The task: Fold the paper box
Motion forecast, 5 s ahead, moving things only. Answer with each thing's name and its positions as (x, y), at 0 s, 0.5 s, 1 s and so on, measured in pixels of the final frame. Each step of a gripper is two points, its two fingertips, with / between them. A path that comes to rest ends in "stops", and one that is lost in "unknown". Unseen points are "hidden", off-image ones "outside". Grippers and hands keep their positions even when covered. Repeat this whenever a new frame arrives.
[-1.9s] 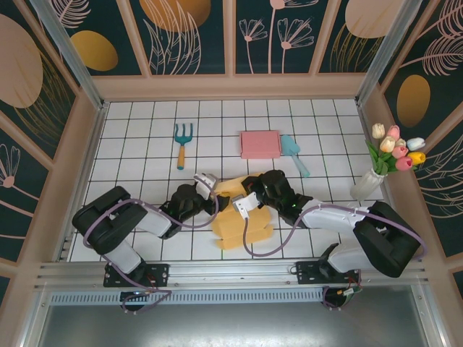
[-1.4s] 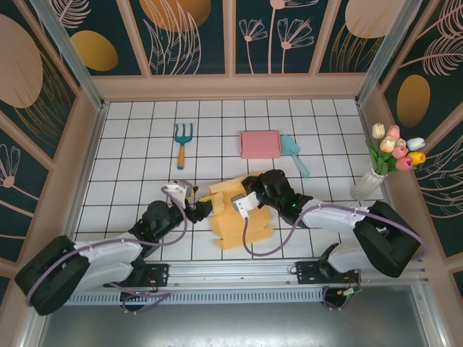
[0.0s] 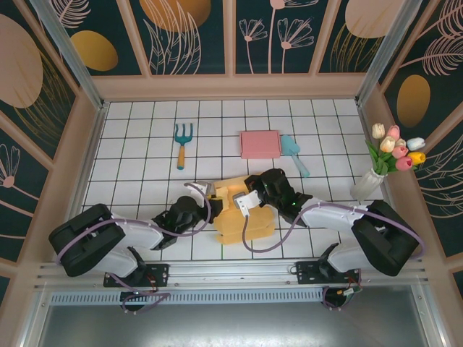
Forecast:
yellow paper box: (243, 209) (238, 207) (233, 207) (230, 208) (229, 208) stops
robot's left gripper: (215, 196)/(222, 199) (214, 188)/(221, 190) (209, 182)/(212, 182) (197, 185)/(210, 186) (202, 187)/(211, 188) (205, 188)/(208, 188) (198, 188)/(208, 189) (208, 192)/(217, 194) (207, 193)/(210, 194) (206, 189)/(207, 189) (205, 184)/(214, 185)

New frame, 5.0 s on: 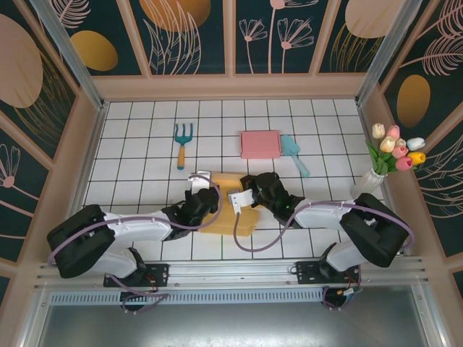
yellow paper box: (229, 205) (229, 205) (227, 208) (225, 210) (224, 208) (226, 212) (234, 223) (240, 212) (246, 206) (246, 210) (247, 211)
robot's left gripper: (205, 183)/(214, 184) (203, 182)/(213, 183) (211, 182)/(211, 182) (202, 183)/(205, 184) (194, 185)/(206, 187) (197, 192)/(209, 196) (197, 193)/(215, 207) (216, 200)/(225, 224) (215, 192)/(225, 220) (215, 192)/(224, 217) (216, 193)/(224, 213)
robot's right gripper: (241, 181)/(241, 180) (243, 183)/(242, 183) (242, 186)/(242, 185) (237, 187)/(237, 186) (240, 184)/(240, 184) (241, 188)/(241, 188) (243, 196)/(243, 196) (245, 183)/(245, 182) (249, 176)/(249, 176) (247, 180)/(247, 179) (246, 181)/(246, 180)

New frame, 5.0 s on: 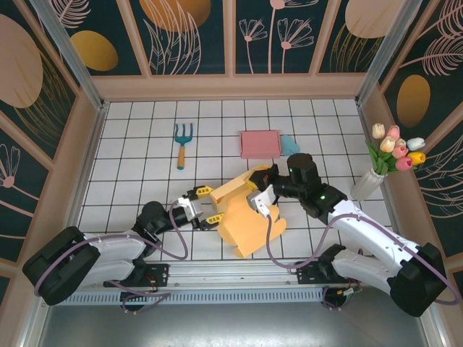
yellow paper box: (247, 211) (242, 208) (243, 207) (243, 205) (242, 205) (238, 206) (236, 210) (237, 213) (236, 213) (234, 212) (231, 210)
robot's left gripper: (216, 193)/(224, 214) (216, 191)/(221, 201) (217, 187)/(222, 197) (216, 185)/(222, 194) (206, 178)/(218, 192) (210, 180)/(218, 189) (210, 185)/(218, 191) (213, 186)/(221, 192) (214, 189)/(221, 194) (217, 184)/(218, 184) (215, 183)/(216, 184)
robot's right gripper: (246, 181)/(246, 180) (247, 182)/(247, 181) (248, 180)/(248, 180) (248, 178)/(248, 178) (249, 177)/(249, 177) (247, 179)/(247, 178) (247, 192)/(247, 192) stops

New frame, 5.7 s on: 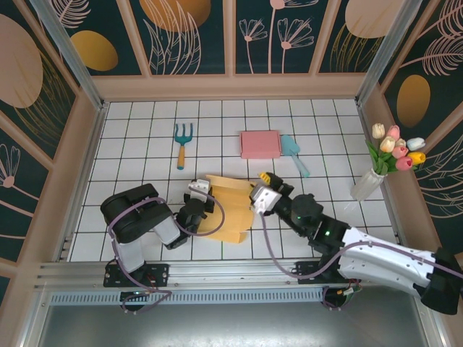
robot's left gripper: (206, 184)/(208, 184) (204, 186)/(205, 186) (200, 186)/(201, 186) (199, 186)/(201, 186) (198, 186)/(199, 186) (199, 185)/(200, 185) (199, 185)/(200, 185) (195, 184)/(197, 184) (198, 184)/(199, 184) stops
robot's right gripper: (251, 186)/(259, 175) (246, 178)/(259, 174) (234, 189)/(247, 188) (228, 190)/(240, 189) (230, 190)/(239, 191) (242, 195)/(253, 196) (242, 199)/(254, 199) (230, 198)/(241, 196) (221, 203)/(232, 199) (243, 199)/(256, 195) (270, 196)/(284, 195)

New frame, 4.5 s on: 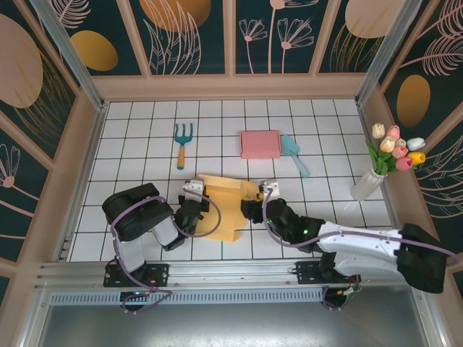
robot's right gripper: (244, 199)/(257, 195) (270, 196)/(283, 195) (247, 205)/(259, 199) (238, 203)/(249, 196) (231, 202)/(242, 195) (232, 206)/(244, 197) (245, 204)/(259, 197) (262, 199)/(276, 196) (248, 205)/(260, 199) (237, 200)/(247, 193) (237, 194)/(247, 189)

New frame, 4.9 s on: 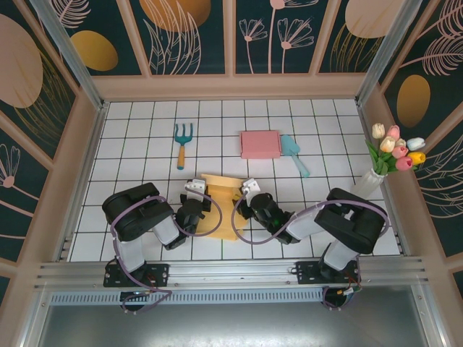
yellow paper box: (221, 207) (223, 205) (230, 200) (229, 202) (230, 202) (231, 201) (234, 200) stops
robot's left gripper: (203, 183)/(204, 183) (203, 183)/(204, 183) (209, 181)/(211, 181) (208, 180)/(209, 180) (208, 180)/(209, 180) (208, 180)/(209, 180) (209, 180)/(210, 180) (214, 176)/(215, 176) (217, 175)/(218, 175) (216, 180)/(223, 183) (207, 184)/(218, 189)
robot's right gripper: (236, 196)/(246, 190) (241, 187)/(249, 185) (252, 181)/(256, 182) (242, 188)/(254, 187) (244, 190)/(257, 188) (248, 182)/(265, 179) (249, 172)/(264, 170) (251, 172)/(266, 170) (255, 172)/(270, 171) stops

